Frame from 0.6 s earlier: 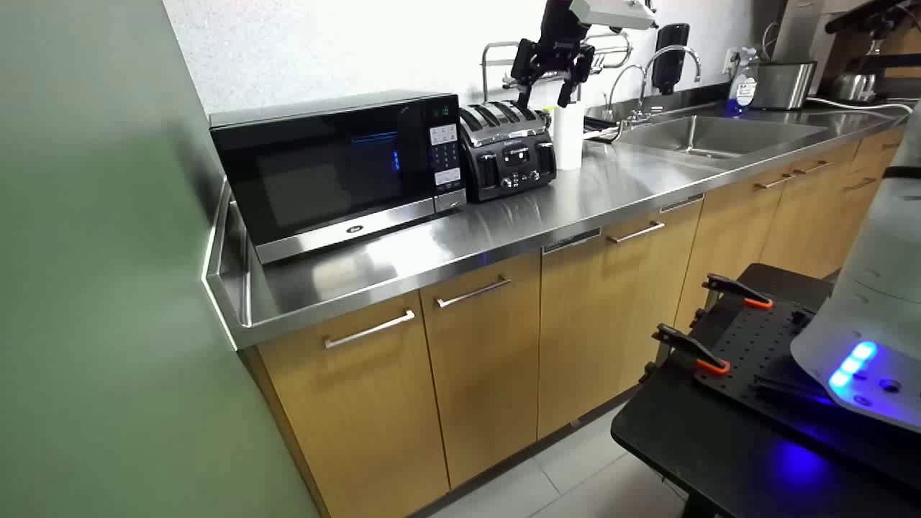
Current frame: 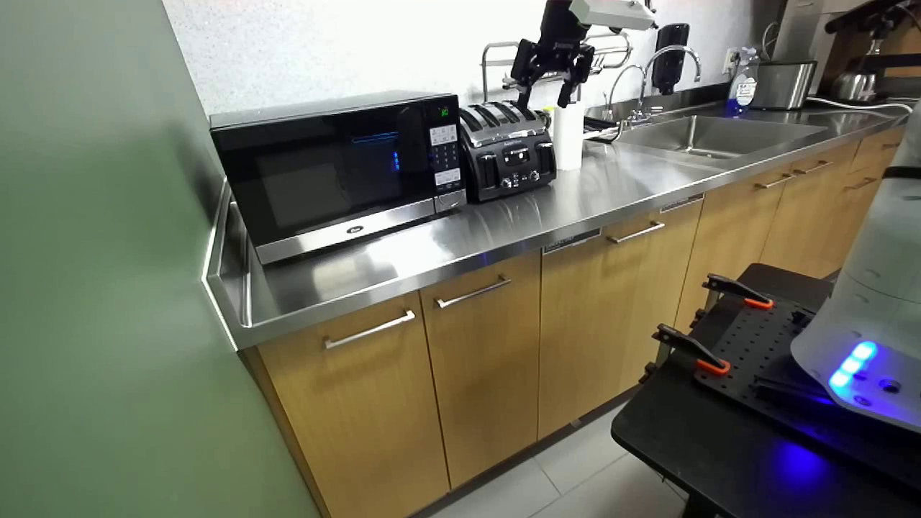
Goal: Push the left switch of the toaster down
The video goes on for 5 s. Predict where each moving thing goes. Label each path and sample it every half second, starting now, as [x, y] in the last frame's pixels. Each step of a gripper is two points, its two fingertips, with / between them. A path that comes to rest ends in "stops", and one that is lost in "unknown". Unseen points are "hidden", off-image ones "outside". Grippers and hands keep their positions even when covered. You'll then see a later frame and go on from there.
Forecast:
black toaster lever: [488, 158] [488, 158] [488, 158] [488, 158] [488, 158] [488, 158] [488, 158] [488, 158] [488, 161] [490, 172] [491, 178]
gripper: [559, 105]/[523, 106] [558, 99]/[522, 100] [551, 106]/[528, 112] [526, 128]/[523, 129] [517, 130]/[516, 130] [509, 143]/[508, 143] [498, 150]/[498, 150] [488, 152]/[488, 152] [487, 155]/[486, 155] [488, 164]/[488, 164] [491, 180]/[491, 180]

